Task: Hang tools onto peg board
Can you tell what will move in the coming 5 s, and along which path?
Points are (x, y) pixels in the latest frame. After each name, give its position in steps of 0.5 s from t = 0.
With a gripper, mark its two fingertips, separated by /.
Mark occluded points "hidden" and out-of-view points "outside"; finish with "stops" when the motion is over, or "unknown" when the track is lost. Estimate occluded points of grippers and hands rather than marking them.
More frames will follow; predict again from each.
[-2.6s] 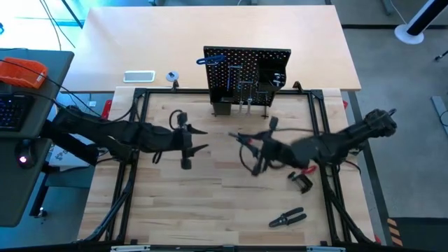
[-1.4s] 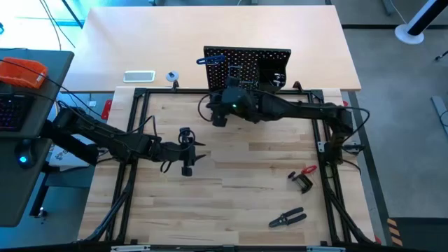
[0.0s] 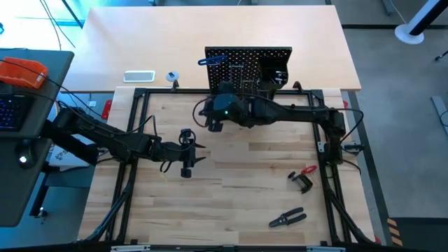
black clamp: (301, 182) (301, 182) (301, 182) (301, 182) (301, 182) (299, 183) (296, 183) (294, 184) (290, 182) (286, 180) (282, 181)
robot's left gripper: (206, 148)/(206, 156) (206, 150)/(206, 159) (210, 158)/(209, 168) (227, 171)/(225, 180) (240, 186)/(238, 195) (241, 188)/(239, 197) (241, 188)/(238, 197) (240, 188)/(237, 197) stops
robot's right gripper: (206, 105)/(207, 97) (212, 121)/(213, 112) (247, 165)/(247, 156) (265, 198)/(267, 190) (295, 199)/(299, 193) (300, 197)/(305, 192) (285, 193)/(286, 191) (289, 189)/(290, 187) (291, 188)/(298, 182) (282, 186)/(290, 180) (274, 189)/(280, 182)

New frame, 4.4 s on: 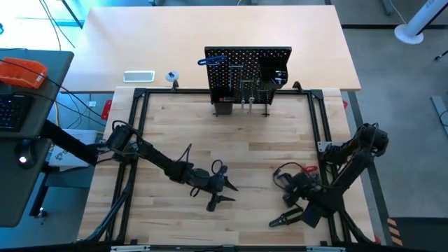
black clamp: (287, 180) (283, 181) (279, 181) (274, 183) (268, 185) (262, 188) (250, 190) (247, 190) stops
robot's left gripper: (238, 192)/(236, 200) (238, 191)/(236, 200) (238, 191)/(236, 199) (238, 191)/(236, 200) (238, 189)/(237, 198) (238, 189)/(237, 198) (236, 187)/(235, 195) (235, 179)/(236, 187) (239, 173)/(239, 182) (247, 175)/(247, 183) (247, 178)/(247, 180)
robot's right gripper: (286, 186)/(294, 180) (271, 189)/(277, 182) (285, 186)/(292, 180) (274, 191)/(280, 185) (267, 197)/(271, 190) (266, 197)/(270, 190) (250, 201)/(253, 193) stops

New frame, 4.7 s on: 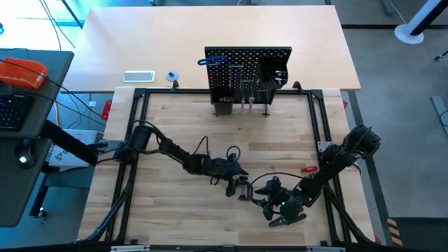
black clamp: (244, 190) (245, 190) (245, 188) (245, 184) (244, 180) (244, 173) (239, 166) (235, 157) stops
robot's left gripper: (248, 174)/(248, 182) (247, 179)/(247, 180) (246, 178)/(246, 179) (248, 173)/(248, 174) (248, 168)/(248, 170) (249, 156)/(249, 157) (242, 148)/(242, 150) (238, 136)/(238, 137) (238, 134)/(238, 135) (238, 138)/(238, 139) (237, 142)/(237, 144)
robot's right gripper: (251, 200)/(254, 192) (251, 200)/(254, 192) (254, 204)/(256, 194) (254, 204)/(256, 194) (256, 200)/(259, 189) (253, 193)/(258, 183) (244, 179)/(250, 170) (235, 165)/(240, 156) (231, 155)/(237, 146) (238, 156)/(242, 151) (237, 157)/(240, 154)

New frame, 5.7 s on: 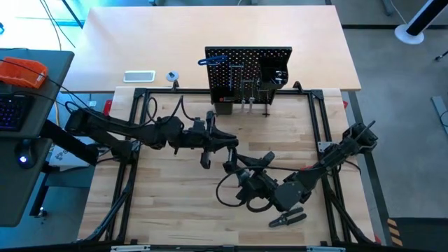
black clamp: (232, 159) (231, 159) (230, 162) (231, 164) (242, 162) (247, 152) (250, 141) (232, 120) (232, 99) (238, 97) (243, 100)
robot's left gripper: (237, 141)/(237, 143) (237, 142)/(237, 143) (237, 143)/(237, 147) (237, 146)/(237, 151) (231, 148)/(229, 155) (227, 151)/(226, 159) (222, 162)/(221, 170) (217, 170)/(215, 177) (215, 171)/(213, 178) (217, 165)/(215, 172) (216, 165)/(215, 172)
robot's right gripper: (231, 161)/(236, 153) (227, 161)/(231, 153) (227, 164)/(229, 160) (230, 169)/(232, 166) (238, 166)/(240, 162) (253, 162)/(255, 159) (246, 146)/(249, 143) (226, 128)/(228, 124) (231, 101)/(233, 97) (236, 105)/(238, 101) (243, 122)/(244, 118)

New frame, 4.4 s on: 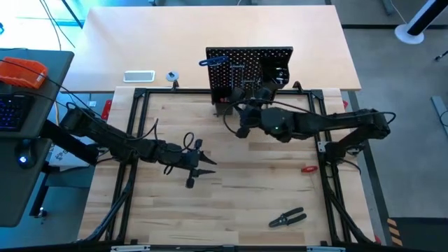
black pegboard: (249, 76) (250, 78) (252, 80) (252, 81) (252, 82) (254, 88) (256, 94) stops
black clamp: (237, 97) (242, 100) (248, 103) (250, 101) (250, 98) stops
blue scissors: (214, 62) (216, 68) (218, 74) (217, 74) (217, 75) (219, 88) (221, 101) (218, 100) stops
robot's left gripper: (217, 165)/(215, 173) (216, 165)/(215, 172) (217, 163)/(216, 170) (217, 162)/(216, 169) (217, 162)/(216, 170) (216, 162)/(216, 170) (216, 162)/(216, 170) (216, 162)/(216, 169) (216, 162)/(216, 169) (216, 159)/(215, 166) (202, 127)/(205, 137)
robot's right gripper: (234, 103)/(236, 99) (241, 120)/(243, 116) (246, 115)/(247, 111) (242, 113)/(244, 109) (244, 104)/(246, 101) stops

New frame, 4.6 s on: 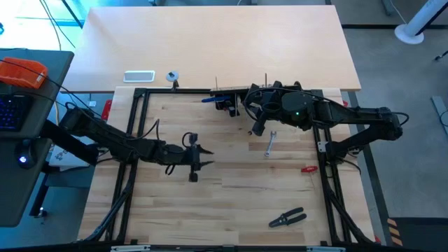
black clamp: (252, 97) (252, 97) (252, 97) (252, 97) (252, 97) (252, 98) (250, 99) (249, 100) (250, 103) (249, 105) (240, 112)
blue scissors: (216, 99) (216, 99) (216, 99) (216, 99) (216, 99) (216, 98) (214, 96) (212, 93) (212, 90) (212, 85) (212, 83)
robot's left gripper: (214, 155)/(214, 162) (199, 119)/(203, 130) (202, 95)/(206, 107) (209, 87)/(213, 98) (218, 85)/(220, 97) (220, 88)/(220, 92) (220, 90)/(220, 93) (220, 92)/(220, 95) stops
robot's right gripper: (244, 102)/(246, 99) (244, 102)/(246, 99) (244, 102)/(246, 99) (244, 102)/(246, 99) (244, 103)/(246, 99) (244, 103)/(246, 99) (244, 102)/(246, 99) (245, 106)/(247, 101) (249, 109)/(252, 101) (245, 114)/(248, 105) (236, 122)/(238, 113)

